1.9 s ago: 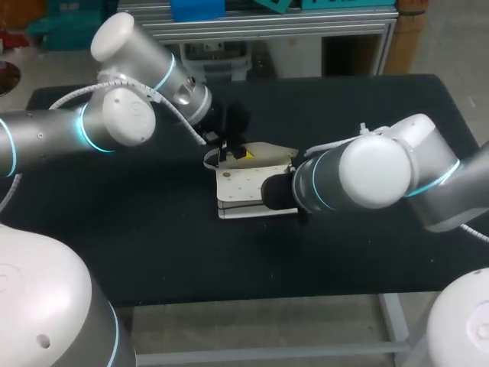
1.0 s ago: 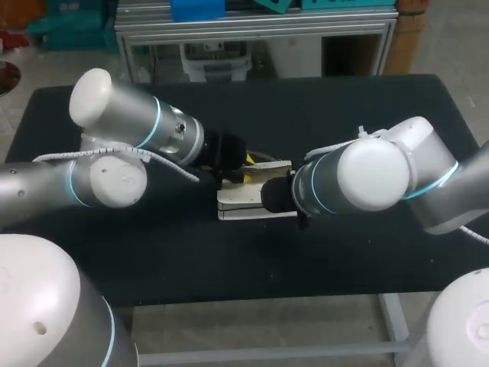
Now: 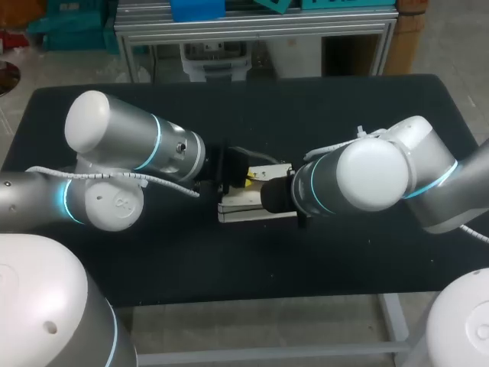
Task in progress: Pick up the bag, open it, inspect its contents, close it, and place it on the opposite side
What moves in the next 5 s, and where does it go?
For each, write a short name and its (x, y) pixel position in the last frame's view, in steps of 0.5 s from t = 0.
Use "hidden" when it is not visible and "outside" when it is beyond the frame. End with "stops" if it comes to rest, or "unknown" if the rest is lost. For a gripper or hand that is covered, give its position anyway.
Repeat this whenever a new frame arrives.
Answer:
robot's left gripper: (249, 178) (249, 180) (247, 174) (247, 190) (250, 191) (244, 191) (245, 188) (241, 192) (244, 191) (230, 175) (223, 163)

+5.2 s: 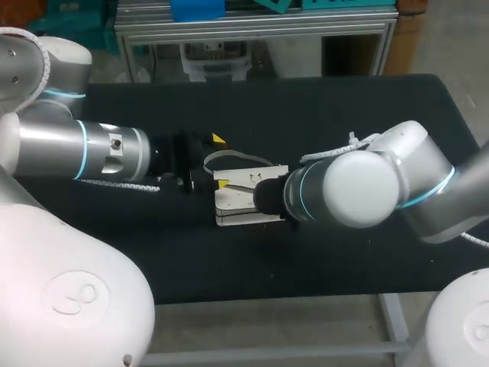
robot's left gripper: (221, 162) (213, 160) (206, 161) (201, 159) (200, 158) (199, 145) (194, 145) (197, 141) (198, 136) (203, 135) (209, 128)
robot's right gripper: (282, 196) (297, 173) (301, 155) (294, 140) (301, 140) (303, 123) (300, 130) (308, 136) (313, 139) (319, 141) (326, 143)

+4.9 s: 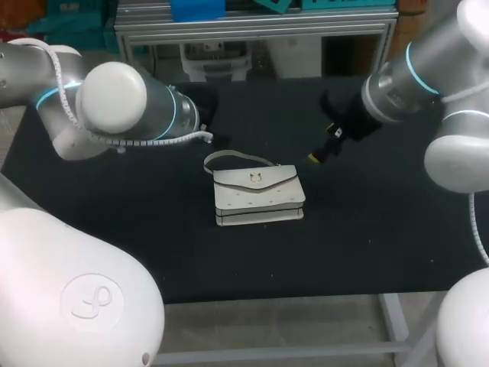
robot's left gripper: (208, 131) (205, 130) (202, 145) (197, 152) (194, 153) (196, 161) (196, 165) (197, 170) (204, 173) (210, 173) (213, 176)
robot's right gripper: (324, 142) (332, 146) (331, 143) (333, 143) (337, 144) (314, 144) (313, 151) (305, 163) (303, 174) (295, 170) (294, 172)

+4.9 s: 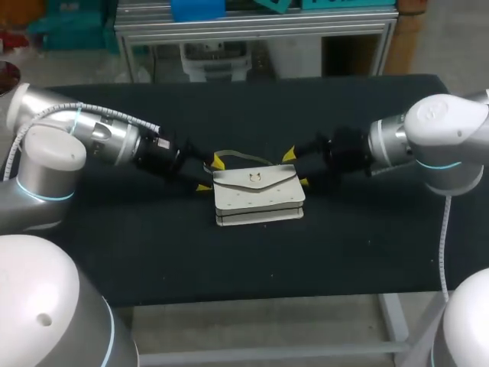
robot's left gripper: (213, 175) (217, 180) (219, 180) (221, 178) (221, 183) (221, 178) (223, 177) (221, 180) (213, 179) (197, 178) (191, 179)
robot's right gripper: (294, 171) (292, 177) (292, 181) (292, 178) (292, 181) (294, 176) (294, 180) (296, 179) (302, 175) (304, 185) (301, 189)

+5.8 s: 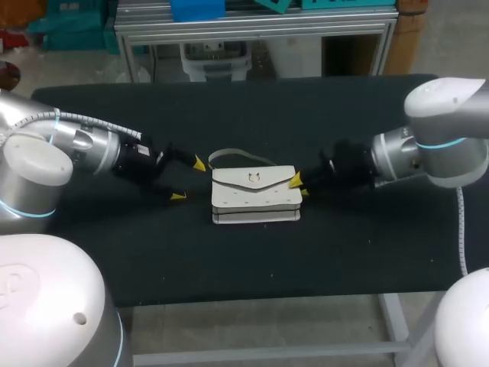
white handbag with strap: (255, 192) (268, 186) (281, 180) (315, 159) (348, 139) (372, 127) (395, 114) (409, 102) (410, 96) (410, 93) (407, 93)
robot's left gripper: (189, 180) (181, 176) (173, 162) (161, 154) (145, 145) (137, 135) (136, 127) (130, 114) (120, 110) stops
robot's right gripper: (296, 188) (315, 176) (326, 170) (348, 154) (402, 118) (424, 105) (428, 99) (446, 85) stops

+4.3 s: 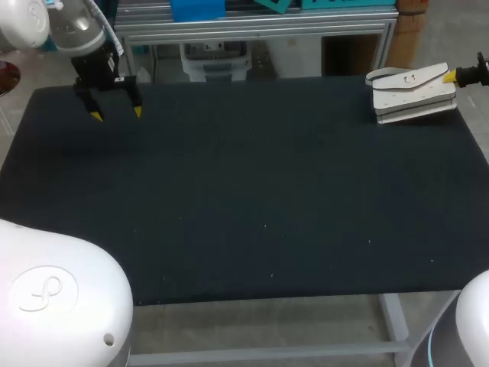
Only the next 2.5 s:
robot's right gripper: (449, 81) (444, 83) (449, 88) (461, 87) (468, 81) (469, 77)

